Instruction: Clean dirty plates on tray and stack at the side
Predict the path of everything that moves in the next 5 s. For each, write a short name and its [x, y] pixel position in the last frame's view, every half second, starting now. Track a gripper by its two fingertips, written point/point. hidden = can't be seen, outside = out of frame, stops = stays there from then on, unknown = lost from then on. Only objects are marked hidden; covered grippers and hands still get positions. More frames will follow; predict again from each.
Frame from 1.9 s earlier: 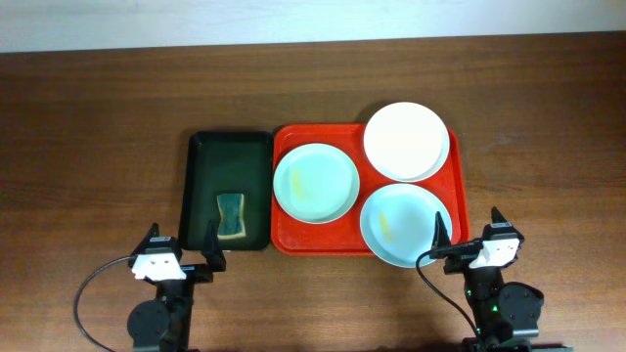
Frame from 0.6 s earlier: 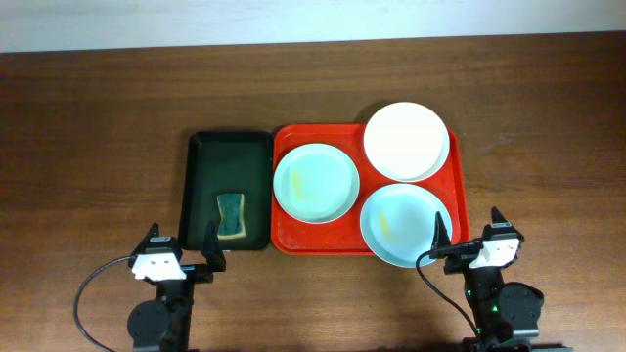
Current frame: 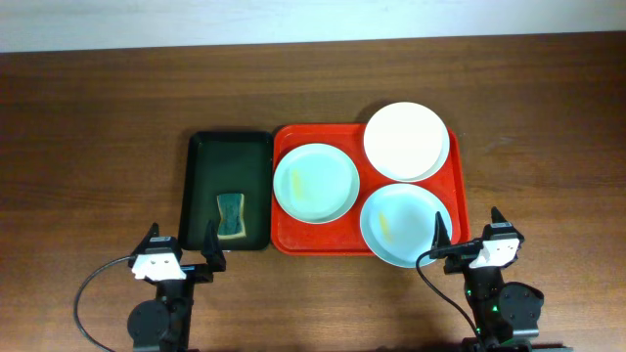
robot's left gripper: [158, 225]/[209, 220] [158, 225]/[209, 220] [158, 225]/[209, 220] [158, 225]/[209, 220] [158, 225]/[209, 220] [158, 225]/[209, 220] [158, 225]/[209, 220] [156, 228]/[207, 222] [137, 203]/[194, 197] [169, 185]/[219, 172] [204, 192]/[213, 190]
robot's right gripper: [439, 214]/[491, 209] [439, 214]/[491, 209] [439, 214]/[491, 209] [439, 214]/[491, 209] [439, 214]/[491, 209] [438, 214]/[489, 209] [435, 215]/[485, 208] [441, 217]/[492, 212] [455, 197]/[512, 191] [409, 170]/[431, 166] [387, 176]/[407, 178]

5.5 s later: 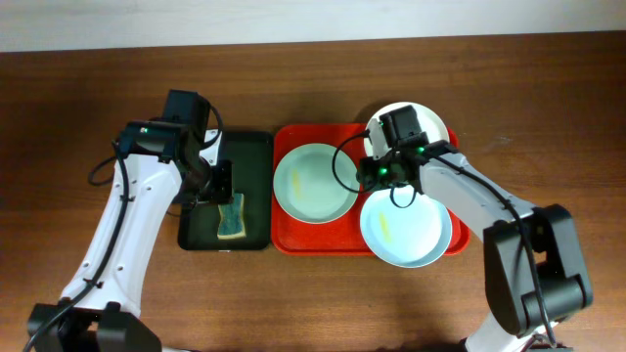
green and yellow sponge: [231, 216] [231, 216] [231, 216] [231, 216] [231, 216] [231, 216] [231, 215] [230, 212] [230, 209] [228, 188] [232, 201]
robot's left gripper: [212, 198]/[232, 196] [211, 197]/[235, 195] [210, 196]/[236, 194] [211, 196]/[235, 194] [222, 211]/[238, 209] [224, 213]/[236, 211] [225, 215]/[234, 213] [224, 216]/[236, 214] [231, 217]/[231, 217] [228, 169]/[228, 169] [227, 201]/[245, 201]
robot's right gripper: [359, 178]/[369, 176] [360, 176]/[363, 176] [359, 177]/[362, 177] [356, 187]/[365, 188] stops

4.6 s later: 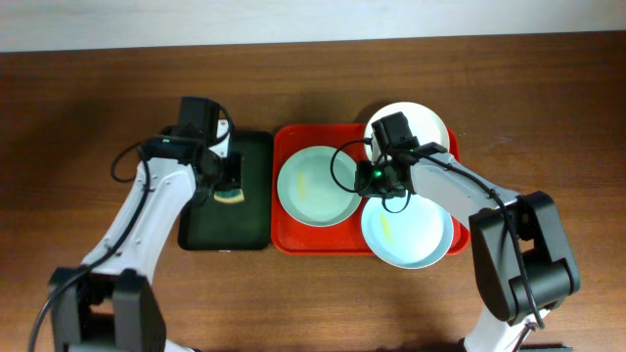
green and yellow sponge: [228, 183] [233, 205] [233, 204] [234, 204] [234, 204] [233, 203] [233, 195] [232, 180] [231, 165] [235, 160] [241, 161]
robot's left gripper: [230, 177]/[230, 177] [223, 203]/[248, 202] [232, 201]/[244, 201] [232, 201]/[244, 201] [231, 204]/[241, 204] [236, 207]/[236, 207] [229, 166]/[229, 166] [224, 153]/[224, 153] [230, 147]/[230, 147] [235, 157]/[235, 157] [241, 156]/[241, 156]

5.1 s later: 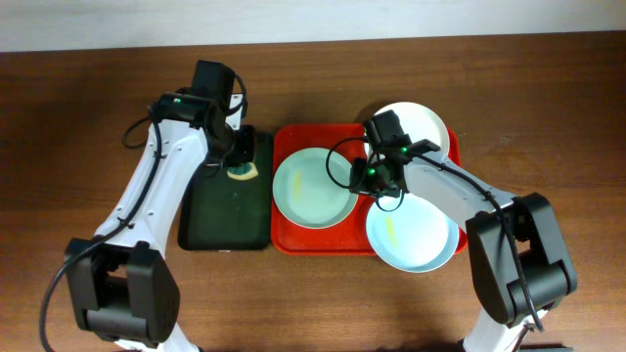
green and yellow sponge: [242, 161] [271, 170] [289, 175] [293, 181] [300, 186] [304, 180] [309, 193] [302, 184] stops
robot's left gripper: [243, 156]/[243, 156] [281, 159]/[281, 159] [296, 168]/[296, 168] [296, 180]/[296, 180] [317, 191]/[317, 191] [304, 172]/[304, 172] [310, 189]/[310, 189] [313, 176]/[313, 176] [301, 187]/[301, 187] [318, 186]/[318, 186] [303, 187]/[303, 187]

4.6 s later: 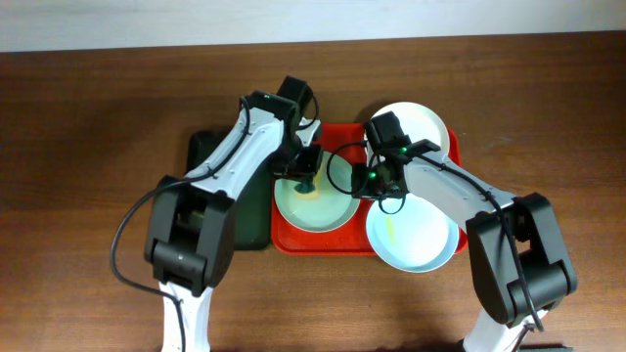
green and yellow sponge: [305, 182] [302, 186] [298, 190] [294, 194] [305, 193] [274, 190] [238, 197] [238, 203] stops
robot's left gripper: [311, 178]/[311, 178] [303, 188]/[303, 188] [319, 185]/[319, 185] [300, 190]/[300, 190] [327, 194]/[327, 194] [274, 168]/[274, 168] [238, 202]/[238, 202] [228, 199]/[240, 198] [203, 200]/[247, 195] [203, 200]/[247, 195] [199, 185]/[243, 178]
robot's right gripper: [359, 191]/[359, 191] [359, 191]/[359, 191] [359, 191]/[359, 191] [359, 191]/[359, 191] [359, 191]/[359, 191] [359, 191]/[359, 191] [343, 189]/[375, 192] stops

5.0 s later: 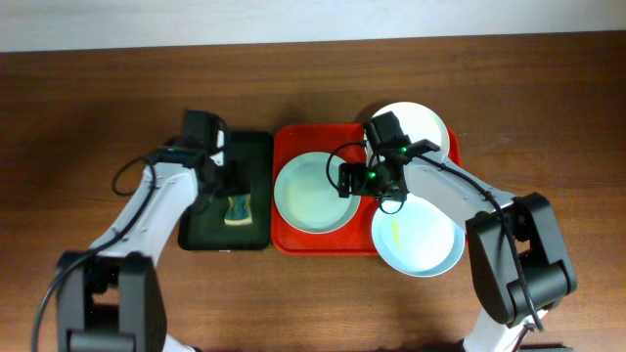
pale green plate: [317, 193] [317, 193] [317, 193] [316, 193] [316, 193] [316, 193] [313, 173] [285, 141] [254, 123] [232, 105] [211, 87]
robot's left gripper: [201, 188]/[245, 181] [118, 182]/[166, 160] [109, 187]/[157, 162] stops
robot's right gripper: [339, 189]/[378, 192] [339, 189]/[378, 192] [332, 187]/[360, 190] [349, 190]/[363, 192] [358, 191]/[362, 191] [357, 192]/[357, 192] [359, 176]/[359, 176] [322, 138]/[322, 138] [304, 112]/[305, 112] [271, 93]/[271, 93] [241, 78]/[242, 78]

